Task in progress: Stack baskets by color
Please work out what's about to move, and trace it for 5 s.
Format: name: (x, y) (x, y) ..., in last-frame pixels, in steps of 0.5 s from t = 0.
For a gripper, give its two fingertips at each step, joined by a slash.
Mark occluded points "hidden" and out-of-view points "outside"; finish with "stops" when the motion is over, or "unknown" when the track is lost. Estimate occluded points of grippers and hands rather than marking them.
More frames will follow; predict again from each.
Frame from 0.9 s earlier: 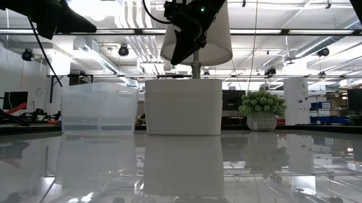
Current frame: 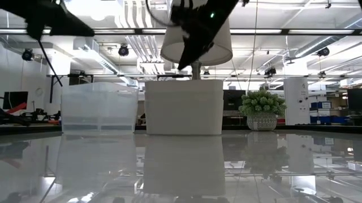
robot's left gripper: (93, 30)/(93, 31) (49, 46)/(49, 46) outside (55, 4)/(55, 4) (65, 20)/(65, 20) (67, 30)/(67, 30) (67, 39)/(67, 39) (67, 43)/(67, 43) stops
robot's right gripper: (178, 73)/(178, 73) (196, 51)/(196, 51) (237, 42)/(237, 42) (257, 45)/(257, 45) (267, 49)/(267, 49) (271, 41)/(271, 41) (272, 46)/(272, 46) (272, 54)/(272, 54) stops

